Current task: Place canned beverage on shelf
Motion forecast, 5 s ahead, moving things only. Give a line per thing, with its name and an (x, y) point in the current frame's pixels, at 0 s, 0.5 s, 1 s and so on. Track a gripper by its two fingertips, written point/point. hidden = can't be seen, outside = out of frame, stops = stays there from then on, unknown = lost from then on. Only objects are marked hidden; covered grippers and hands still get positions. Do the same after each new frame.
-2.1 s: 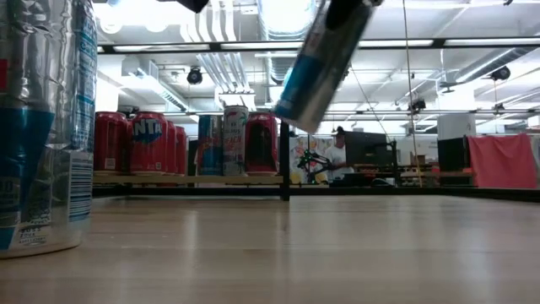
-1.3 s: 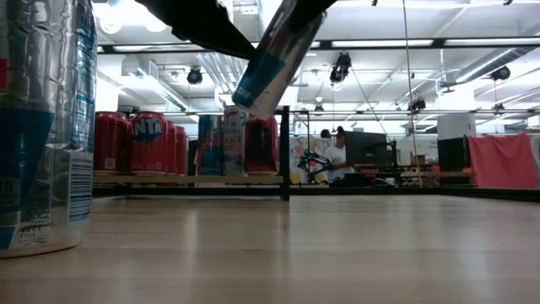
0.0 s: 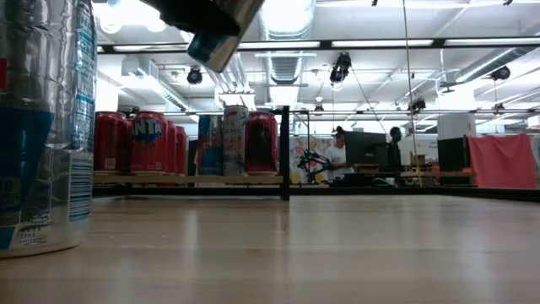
blue and silver Red Bull can: (232, 10) (192, 0) (190, 0) (188, 0) (187, 0) (191, 0) (194, 0) (217, 0) (218, 2) (199, 39) (188, 74)
robot's left gripper: (240, 36)/(238, 32) (205, 1)/outside outside outside outside outside outside outside outside outside outside
robot's right gripper: outside outside outside outside outside outside outside outside outside (187, 19)/(199, 31) (177, 52)/(192, 64)

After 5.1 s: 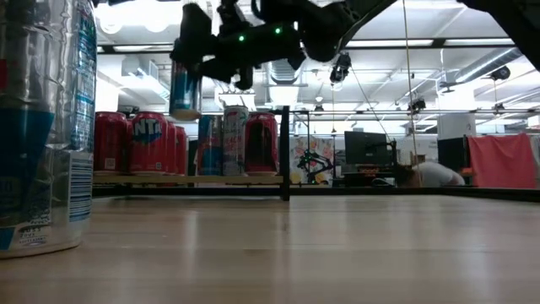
blue and silver Red Bull can: (186, 80) (185, 108) (185, 109) (182, 100) (180, 97) (181, 92) (179, 82) (177, 80) (178, 82) (189, 97) (196, 113)
robot's left gripper: outside outside (152, 10)/(152, 6) (162, 10)/(151, 3) (186, 48)/(180, 43) (188, 53)/(183, 48) (188, 41)/(181, 33) (191, 42)/(186, 36) (188, 51)/(192, 44) (198, 73)/(207, 65) (199, 76)/(212, 68)
robot's right gripper: (175, 57)/(190, 68) (169, 87)/(186, 94) (173, 96)/(191, 100) (162, 70)/(181, 74) (162, 70)/(181, 73) (161, 67)/(180, 70) (157, 53)/(177, 57) (157, 52)/(176, 56) (174, 44)/(198, 48) (223, 9)/(240, 15) (240, 5)/(252, 7)

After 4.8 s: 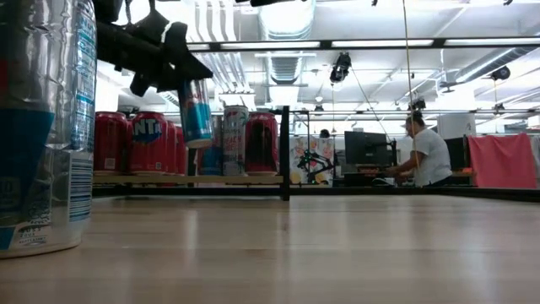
blue and silver Red Bull can: (195, 110) (197, 118) (199, 127) (201, 131) (200, 134) (200, 135) (202, 137) (205, 139) stops
robot's left gripper: (200, 83)/(210, 74) (196, 84)/(211, 80) (202, 99)/(218, 99) (204, 104)/(220, 103) (201, 109)/(217, 108) (202, 108)/(217, 107) (207, 113)/(223, 112) (205, 114)/(224, 113) (204, 105)/(223, 103) (201, 55)/(217, 49) (188, 52)/(189, 52)
robot's right gripper: (237, 2)/(250, 6) (245, 7)/(256, 7) (252, 3)/(262, 5) (252, 3)/(262, 5) (252, 3)/(262, 5) (252, 3)/(262, 5) (252, 3)/(262, 5) (252, 4)/(263, 6) (252, 3)/(263, 6) (252, 6)/(259, 10) (230, 41)/(231, 41)

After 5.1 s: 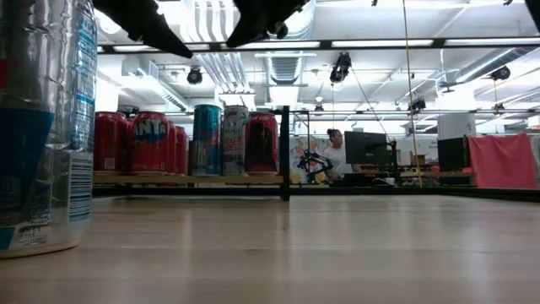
robot's left gripper: (190, 56)/(191, 56) (195, 89)/(195, 89) (199, 111)/(199, 111) (197, 112)/(197, 112) (190, 97)/(190, 97) (191, 108)/(191, 108) (192, 102)/(192, 102) (190, 101)/(190, 101) (190, 104)/(190, 104) stops
robot's right gripper: (228, 47)/(228, 47) (222, 89)/(222, 89) (222, 102)/(222, 102) (219, 110)/(219, 110) (213, 97)/(213, 97) (211, 107)/(212, 107) (207, 105)/(208, 105) (220, 99)/(220, 99) (219, 108)/(220, 108) (215, 107)/(215, 107) (219, 104)/(220, 104)

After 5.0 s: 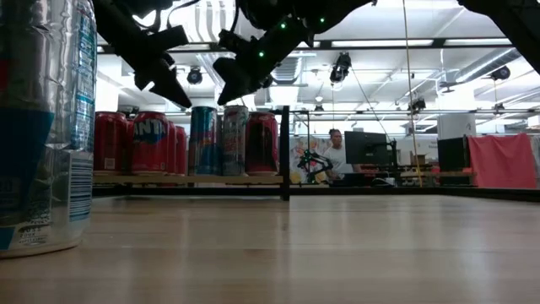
robot's left gripper: (189, 106)/(189, 106) (187, 117)/(187, 117) (186, 117)/(186, 117) (187, 117)/(187, 117) (185, 103)/(185, 103) (182, 44)/(182, 44) (160, 19)/(160, 19) (72, 13)/(72, 13) outside outside outside
robot's right gripper: (219, 104)/(220, 104) (219, 116)/(219, 116) (215, 114)/(215, 114) (216, 114)/(216, 114) (222, 98)/(223, 98) (238, 53)/(238, 53) (295, 15)/(295, 15) (327, 7)/(327, 7) (328, 8)/(327, 8) (335, 2)/(335, 2) outside

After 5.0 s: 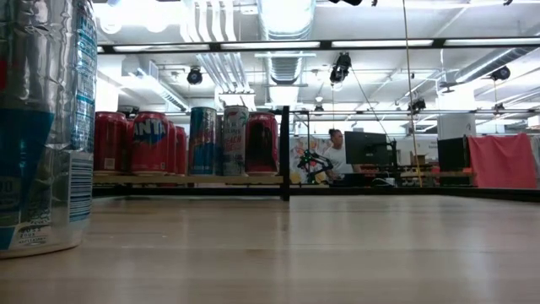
white slim can with pink lettering: hidden hidden hidden hidden hidden hidden hidden hidden hidden (147, 39) (203, 56)
robot's left gripper: outside outside outside outside outside outside outside outside outside outside (205, 42)/(201, 37)
robot's right gripper: outside outside outside outside outside outside outside outside outside (288, 32)/(288, 32) (328, 35)/(328, 35)

